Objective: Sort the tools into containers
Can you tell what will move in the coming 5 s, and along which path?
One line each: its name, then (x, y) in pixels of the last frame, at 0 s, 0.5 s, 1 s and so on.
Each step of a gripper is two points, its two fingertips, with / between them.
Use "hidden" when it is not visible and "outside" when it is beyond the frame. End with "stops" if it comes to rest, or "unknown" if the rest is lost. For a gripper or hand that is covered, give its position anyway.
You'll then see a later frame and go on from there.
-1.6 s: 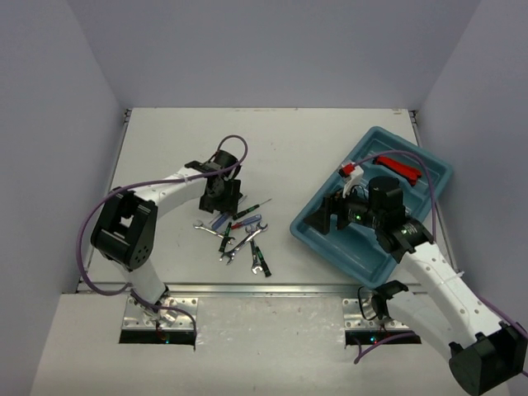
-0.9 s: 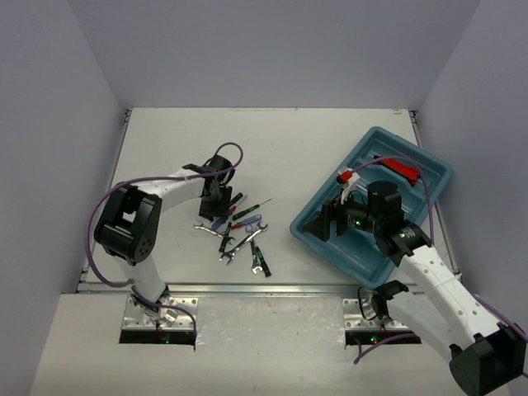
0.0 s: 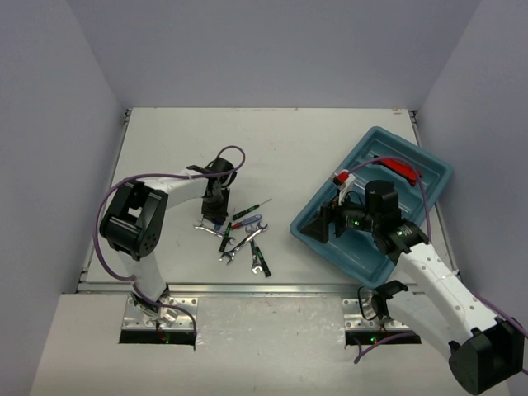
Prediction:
blue and red screwdriver: (219, 209) (239, 190) (258, 175) (273, 183) (282, 185) (332, 177) (380, 195) (387, 196) (388, 196) hidden hidden
robot's left gripper: (219, 223)/(222, 223) (221, 203)/(224, 203) (261, 196)/(263, 197) (274, 204)/(275, 204) (259, 192)/(276, 197) (190, 190)/(221, 190) (189, 201)/(220, 202) (187, 203)/(218, 205) (205, 202)/(234, 204) (227, 214)/(247, 221) (239, 207)/(253, 214)
robot's right gripper: (301, 230)/(313, 218) (297, 228)/(308, 217) (274, 199)/(285, 194) (265, 177)/(271, 176) (270, 183)/(270, 182) (358, 147)/(359, 146) (380, 177)/(380, 176) (372, 192)/(389, 175) (337, 155)/(367, 141) (326, 186)/(355, 179) (322, 190)/(350, 182)

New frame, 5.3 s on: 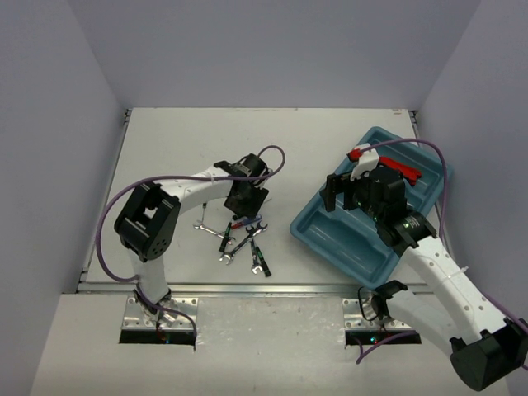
blue and red screwdriver: (242, 224) (242, 224) (242, 226) (244, 225) (248, 207) (252, 195) (267, 200) (279, 190) hidden hidden hidden
small black and green screwdriver: (228, 232) (228, 232) (232, 236) (238, 237) (248, 252) stops
robot's left gripper: (240, 213)/(251, 219) (246, 218)/(254, 222) (246, 220)/(250, 222) (248, 216)/(252, 217) (251, 195)/(255, 197) (250, 174)/(254, 173) (264, 189)/(267, 188) (245, 181)/(269, 176) (197, 192)/(228, 194) (190, 198)/(220, 200) (188, 198)/(219, 199)
robot's right gripper: (322, 191)/(349, 182) (321, 191)/(349, 182) (320, 192)/(347, 183) (317, 192)/(344, 183) (311, 194)/(335, 184) (289, 205)/(304, 195) (254, 205)/(263, 198) (280, 189)/(283, 187) (378, 172)/(381, 169) (387, 186)/(390, 183) (392, 182)/(395, 179)

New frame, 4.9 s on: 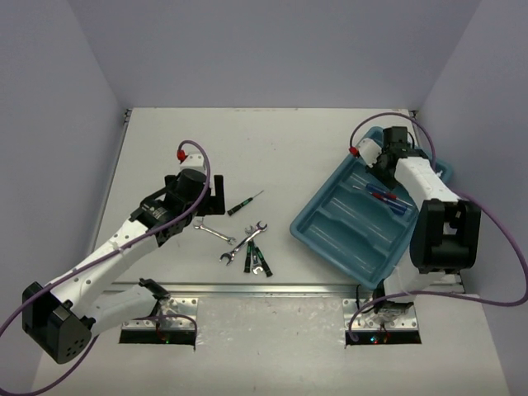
small black and green screwdriver: (262, 257) (262, 257) (262, 257) (262, 257) (262, 257) (262, 257) (262, 257) (263, 254) (262, 226) hidden hidden
robot's left gripper: (189, 198)/(220, 200) (188, 197)/(218, 199) (182, 196)/(213, 196) (166, 191)/(198, 187) (167, 191)/(199, 187) (170, 192)/(202, 188) (170, 192)/(202, 188) (169, 191)/(201, 188) (169, 191)/(200, 188) (167, 191)/(199, 187) (172, 192)/(204, 189)
robot's right gripper: (390, 184)/(393, 181) (380, 195)/(398, 175) (321, 156)/(343, 133) (262, 227)/(288, 211) (263, 259)/(277, 252) (260, 261)/(266, 258) (262, 260)/(264, 259) (264, 256)/(265, 255) (264, 228)/(265, 227) (340, 198)/(341, 197) (362, 209)/(373, 201)

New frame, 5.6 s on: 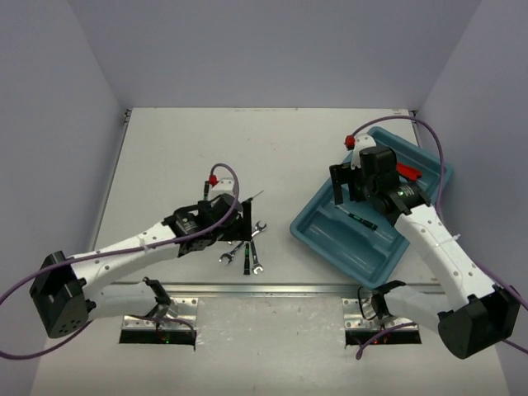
small black and green screwdriver: (247, 253) (246, 254) (246, 252) (254, 235) (284, 200) (292, 195) hidden hidden hidden (355, 222) hidden
robot's left gripper: (222, 226)/(249, 229) (237, 250)/(249, 251) (246, 253)/(247, 253) (254, 224)/(255, 224) (286, 204)/(287, 204) (247, 173)/(276, 171) (216, 176)/(244, 170) (213, 181)/(242, 176) (230, 186)/(257, 188) (238, 202)/(256, 207) (243, 201)/(244, 201)
robot's right gripper: (336, 191)/(366, 183) (330, 201)/(359, 195) (329, 199)/(358, 193) (290, 230)/(306, 222) (268, 232)/(270, 229) (299, 202)/(301, 201) (360, 212)/(362, 210) (363, 220)/(373, 209) (344, 189)/(372, 173) (335, 203)/(362, 188) (306, 212)/(324, 201)

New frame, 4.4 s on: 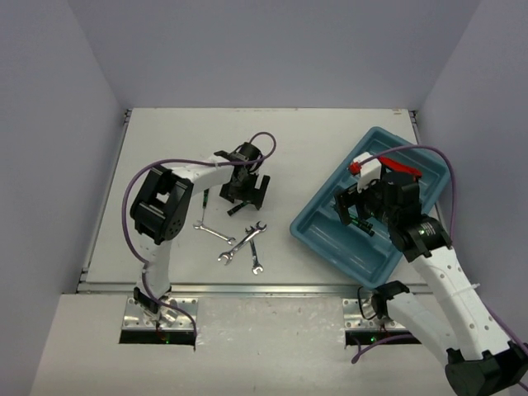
small black and green screwdriver: (244, 204) (244, 201) (261, 186) (272, 186) (304, 192) (353, 216) (354, 217) (354, 217) hidden hidden hidden
small black and green screwdriver: (205, 200) (205, 200) (205, 200) (205, 200) (205, 200) (205, 200) (206, 199) (208, 198) (242, 196) (267, 201) hidden
robot's left gripper: (236, 201)/(257, 208) (244, 202)/(245, 202) (259, 184)/(260, 184) (274, 186)/(275, 186) (228, 165)/(255, 157) (184, 192)/(210, 180) (192, 198)/(213, 191) (204, 192)/(207, 191) (220, 188)/(222, 188) (270, 194)/(271, 194) (250, 179)/(273, 173)
robot's right gripper: (335, 204)/(361, 188) (318, 204)/(342, 192) (273, 221)/(284, 213) (267, 196)/(267, 196) (310, 196)/(311, 195) (359, 217)/(368, 210) (344, 202)/(372, 189) (309, 204)/(329, 190) (274, 233)/(285, 221) (259, 211)/(268, 206) (288, 204)/(289, 204)

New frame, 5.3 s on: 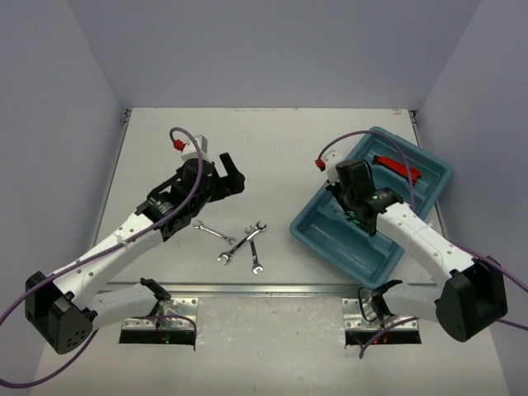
large silver wrench: (243, 243) (243, 243) (243, 243) (243, 243) (243, 243) (243, 243) (243, 243) (243, 239) (242, 236) (245, 226) (250, 210)
robot's left gripper: (214, 183)/(242, 177) (191, 203)/(222, 199) (214, 221)/(243, 225) (239, 232)/(258, 239) (242, 236)/(256, 243) (235, 228)/(253, 241) (233, 236)/(244, 245) (240, 235)/(245, 240) (245, 237)/(246, 238) (245, 225)/(246, 226) (260, 199)/(261, 199)
robot's right gripper: (345, 196)/(346, 195) (350, 205)/(376, 188) (309, 209)/(336, 196) (308, 224)/(333, 209) (306, 226)/(330, 210) (306, 227)/(330, 211) (306, 228)/(329, 210) (307, 228)/(330, 210) (307, 228)/(330, 210) (300, 230)/(321, 212) (274, 227)/(288, 214)

